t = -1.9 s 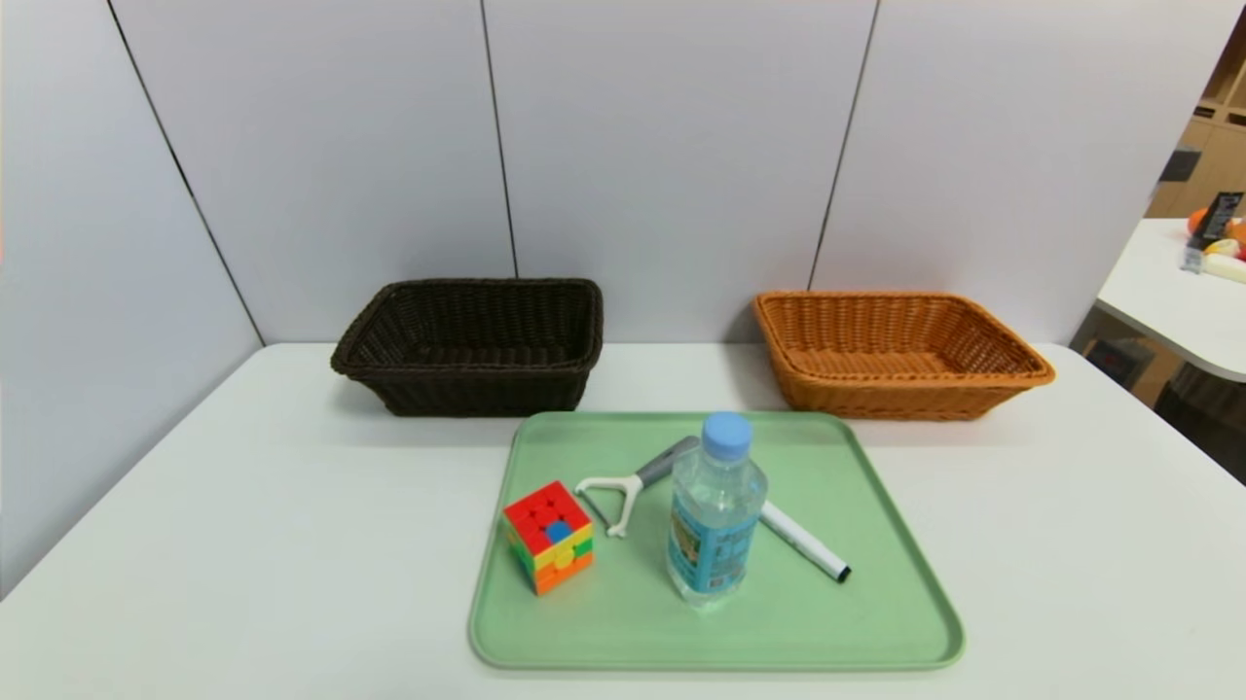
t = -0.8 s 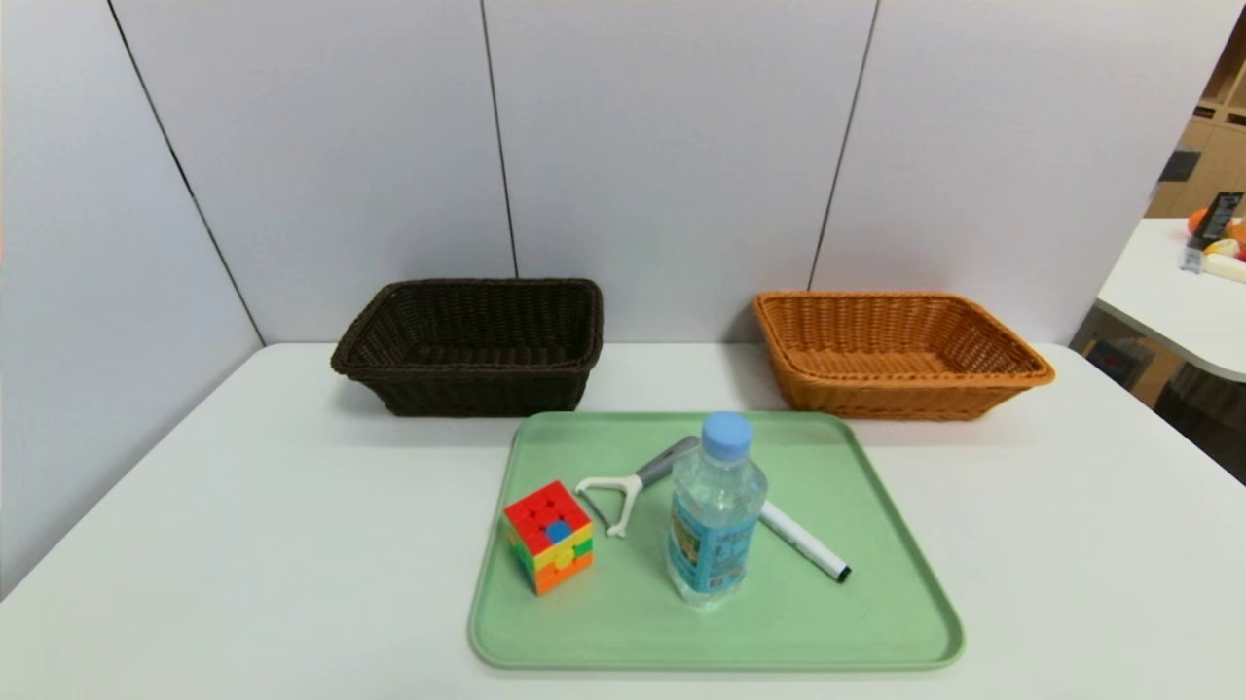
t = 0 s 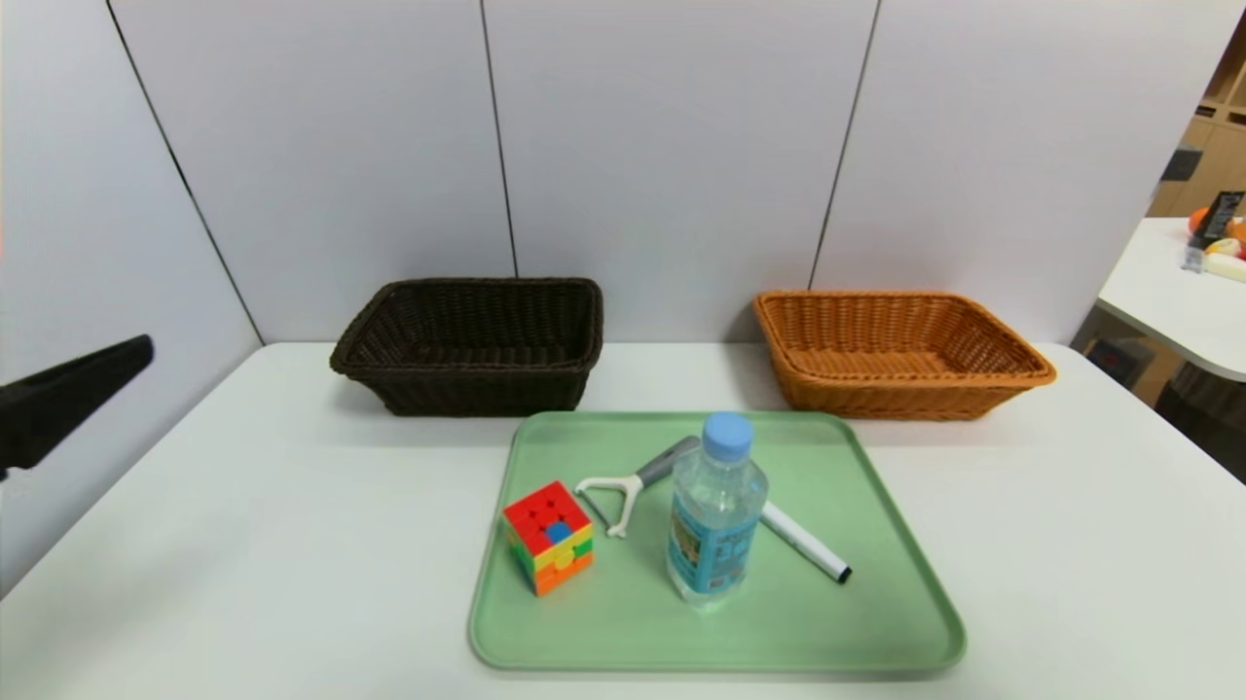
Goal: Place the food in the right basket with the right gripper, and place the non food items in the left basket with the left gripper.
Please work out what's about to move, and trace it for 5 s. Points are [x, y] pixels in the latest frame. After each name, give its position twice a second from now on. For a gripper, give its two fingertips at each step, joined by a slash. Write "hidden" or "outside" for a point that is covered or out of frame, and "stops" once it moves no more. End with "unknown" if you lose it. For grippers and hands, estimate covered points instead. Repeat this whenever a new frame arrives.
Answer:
robot's left gripper: [15, 317]/[160, 348] [166, 376]/[286, 408] [236, 392]/[350, 421] [297, 412]/[408, 434] [316, 410]/[425, 431] [318, 413]/[427, 434] [319, 417]/[428, 438] stops
robot's right gripper: [1242, 378]/outside [916, 495]/[992, 414] [806, 565]/[884, 489] [747, 580]/[826, 502] [706, 567]/[788, 497] [675, 542]/[761, 482] [658, 548]/[746, 493] [649, 546]/[736, 495] [651, 544]/[737, 496] [654, 539]/[740, 493] [655, 525]/[740, 482]

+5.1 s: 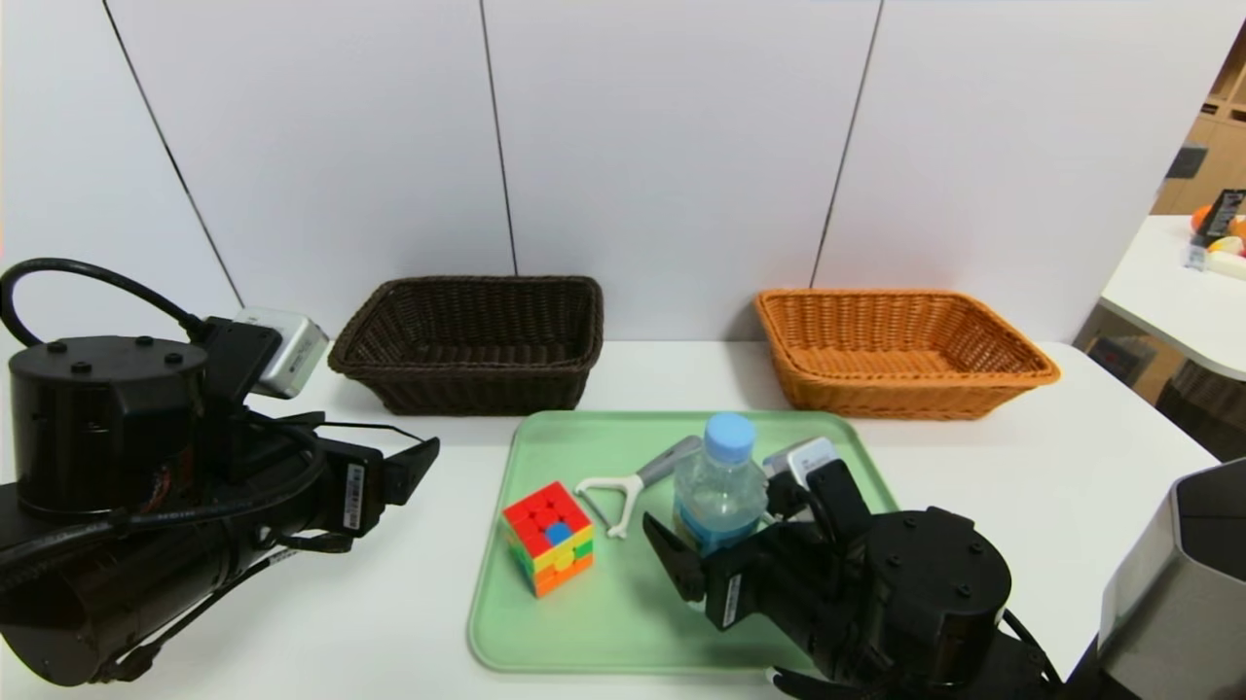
water bottle with blue cap: [716, 513] [722, 508] [727, 499] [821, 366] [928, 214] [957, 193] [955, 221] [930, 258] [905, 296] [899, 296] [884, 318]
robot's left gripper: [326, 422]/[433, 444] [326, 425]/[434, 447] [326, 427]/[434, 450] [331, 429]/[437, 452] [334, 432]/[440, 455] [339, 425]/[444, 448] [350, 421]/[454, 444] [371, 401]/[473, 422] [383, 398]/[484, 420] stops
robot's right gripper: [654, 524]/[740, 482] [675, 514]/[721, 491] [681, 505]/[723, 485] [743, 406]/[786, 392] [844, 239]/[888, 233] [931, 183]/[972, 185] [900, 237]/[935, 240] [876, 284]/[909, 288] [870, 306]/[902, 309] [869, 300]/[901, 303] [857, 306]/[908, 310]

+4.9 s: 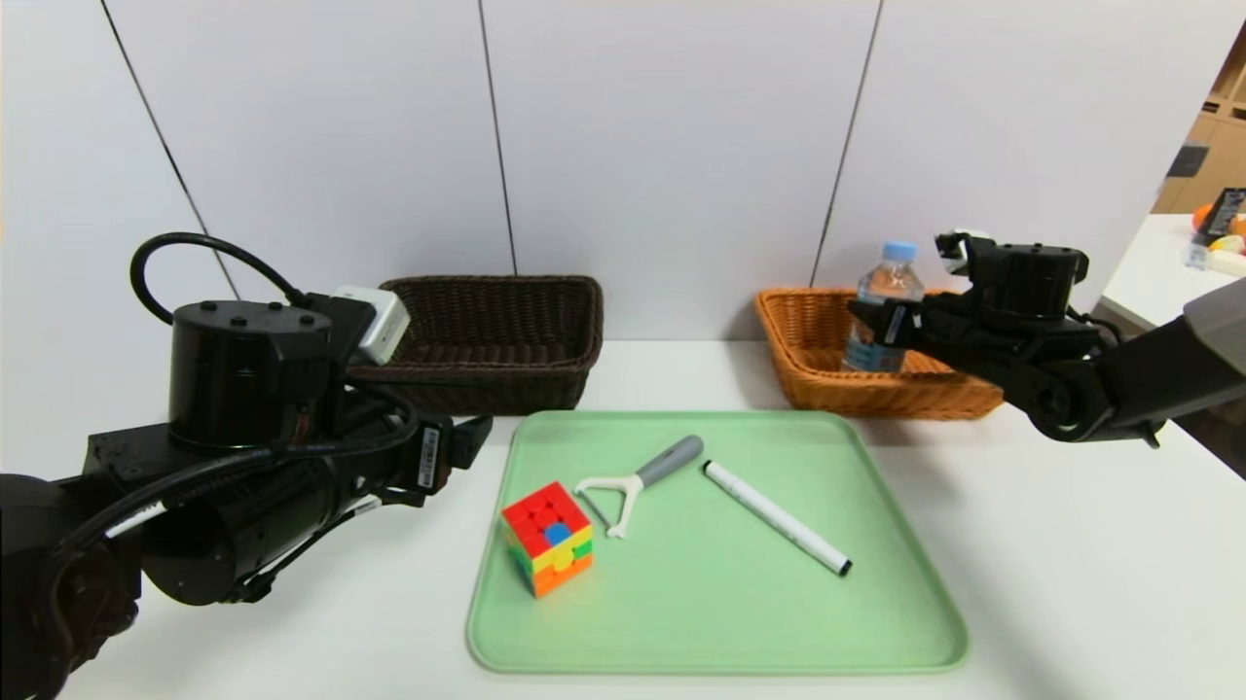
robot's left gripper: [386, 398]/[486, 420] [387, 398]/[487, 420] [387, 397]/[487, 419] [392, 389]/[492, 411] [385, 383]/[487, 414] [389, 448]/[486, 513] [425, 507]/[503, 607] [445, 499]/[522, 581] [487, 488]/[561, 560] [509, 493]/[580, 561] [515, 497]/[585, 564]
robot's right gripper: [859, 306]/[906, 310] [856, 303]/[915, 308] [874, 282]/[944, 285] [955, 278]/[1044, 281] [1040, 262]/[1153, 268] [1046, 272]/[1159, 278] [1038, 279]/[1150, 284] [1069, 369]/[1184, 356] [1104, 389]/[1222, 375] [1105, 397]/[1221, 382] [1114, 405]/[1229, 388]

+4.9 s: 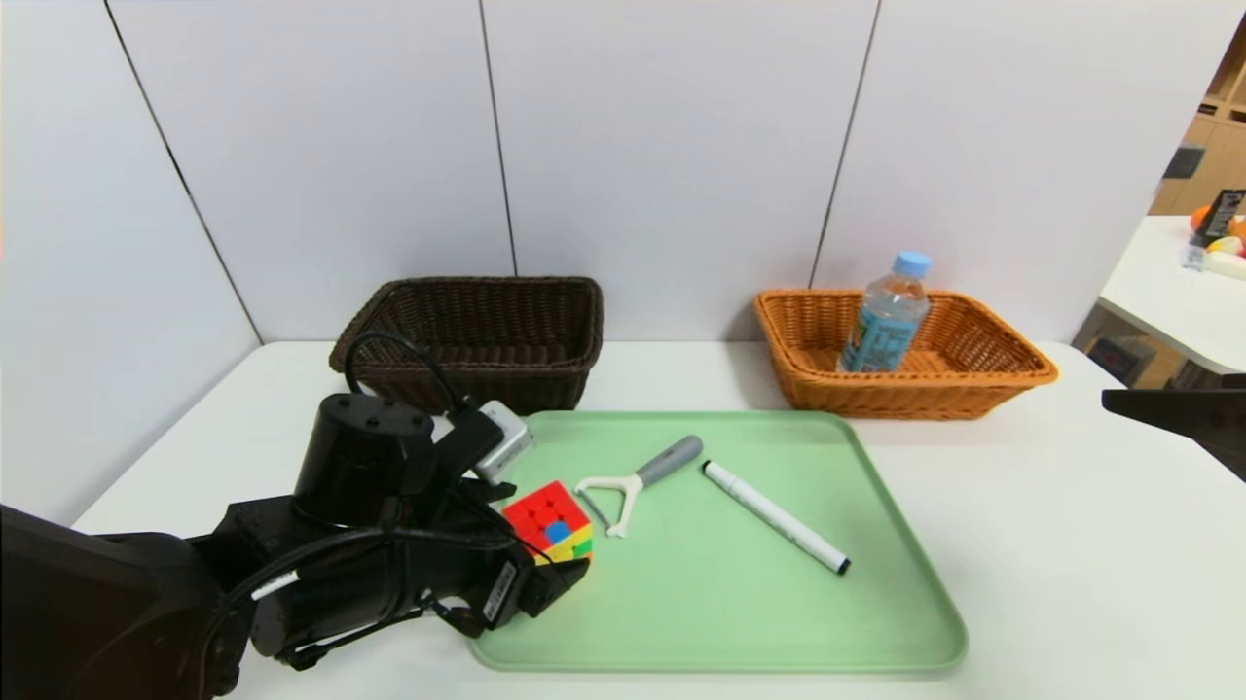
Rubik's cube: [547, 537] [547, 537] [547, 537] [546, 533] [545, 513] [534, 438] [490, 306] [448, 270] [455, 306] [460, 337] [458, 350]
robot's left gripper: [515, 497]/[584, 563] [520, 497]/[589, 563] [520, 498]/[589, 563] [518, 498]/[579, 553] [528, 507]/[566, 542] [532, 433]/[577, 466] [454, 279]/[508, 294] [425, 261]/[472, 269] [443, 295]/[485, 299] [451, 326]/[490, 328] [451, 334]/[490, 335]
robot's right gripper: [1113, 403]/[1228, 387] [1114, 411]/[1227, 394] [1115, 416]/[1228, 398] [1119, 426]/[1232, 407] [1121, 427]/[1234, 407] [1123, 449]/[1236, 428] [1128, 452]/[1242, 432] [1127, 459]/[1240, 438] [1128, 493]/[1241, 470] stops

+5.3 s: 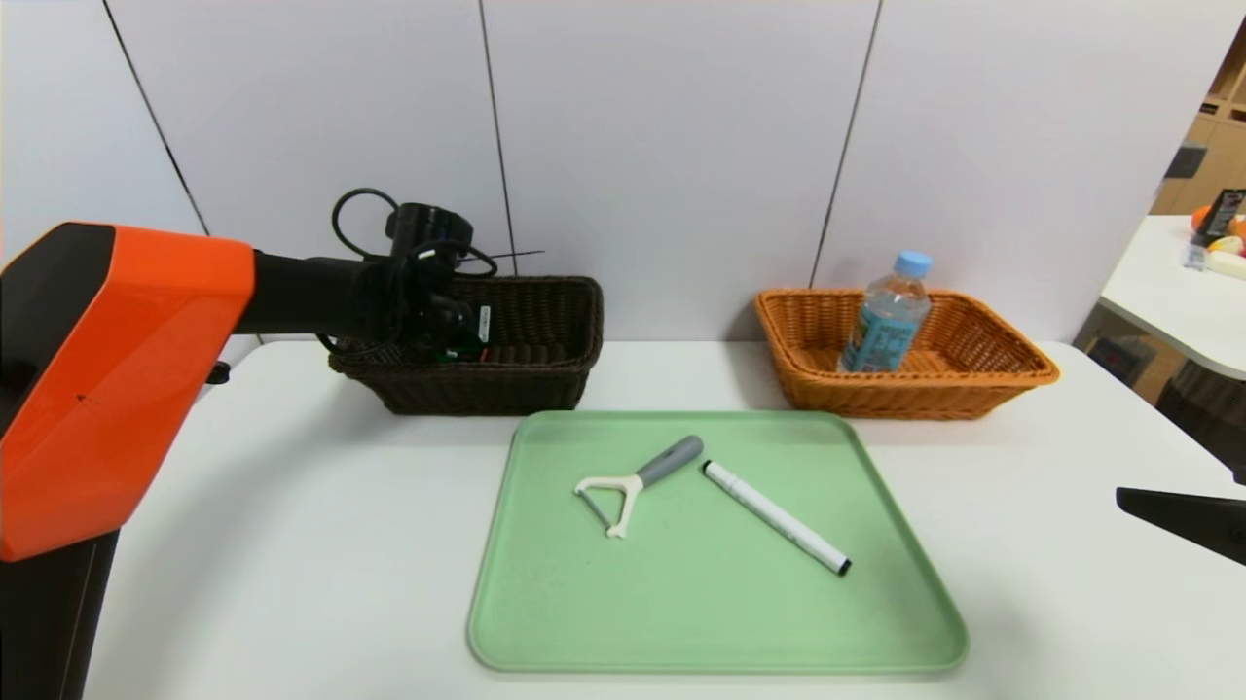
robot's left gripper: [446, 330]/[486, 331] [447, 330]/[487, 331] [445, 327]/[484, 327] [444, 321]/[484, 320] [435, 320]/[491, 319] [428, 312]/[496, 310] [425, 251]/[511, 252] [483, 249]/[586, 255] [571, 319]/[666, 369] [619, 384]/[703, 454] [634, 432]/[706, 503]
robot's right gripper: [1127, 501]/[1240, 479] [1125, 501]/[1238, 479] [1128, 501]/[1241, 479] [1131, 503]/[1244, 481] [1135, 506]/outside [1134, 509]/outside [1132, 515]/[1244, 491] [1130, 516]/[1243, 493] [1134, 483]/outside [1129, 427]/[1239, 429] [1151, 381]/outside

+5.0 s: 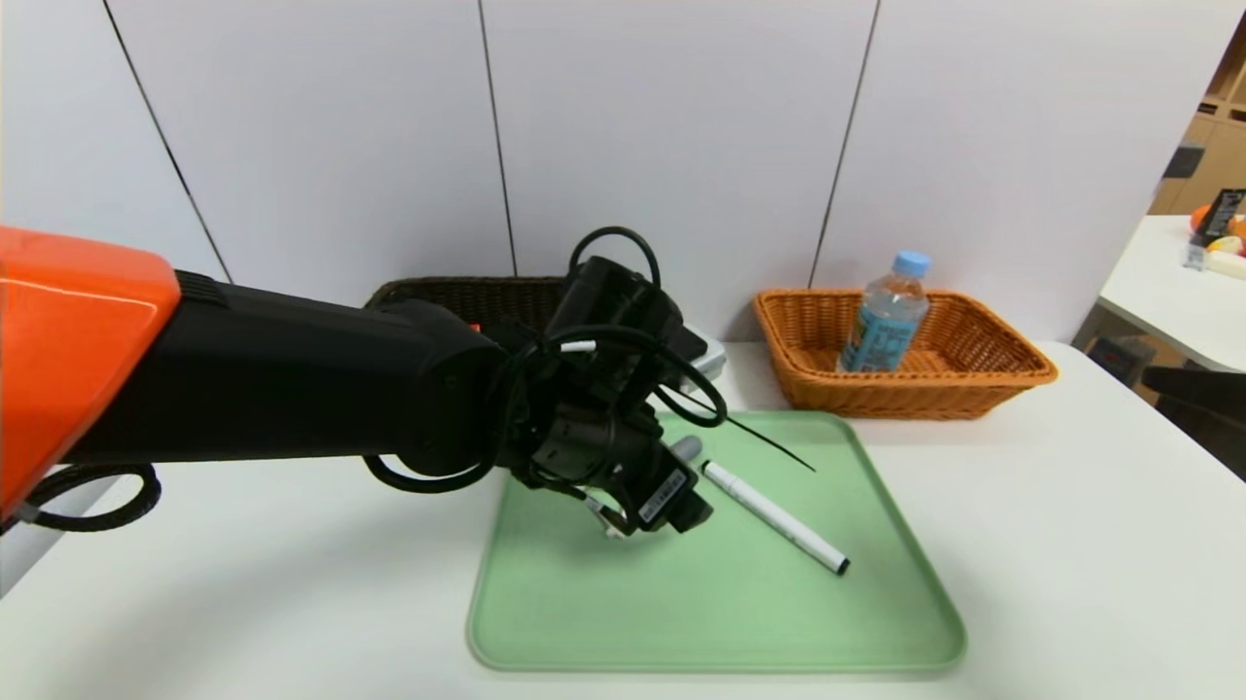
robot's left gripper: [634, 432]/[706, 503] [630, 441]/[693, 514] [626, 436]/[684, 505] [624, 447]/[680, 514] [624, 449]/[680, 515] [622, 452]/[684, 512] [622, 453]/[684, 513] [636, 467]/[665, 495] [646, 474]/[654, 480] [661, 469]/[663, 470] [659, 465]/[661, 466]
robot's right gripper: [1151, 381]/outside [1163, 389]/outside [1173, 390]/outside [1168, 398]/outside [1163, 397]/outside [1159, 397]/outside [1156, 397]/outside [1156, 398]/outside [1157, 402]/outside stops

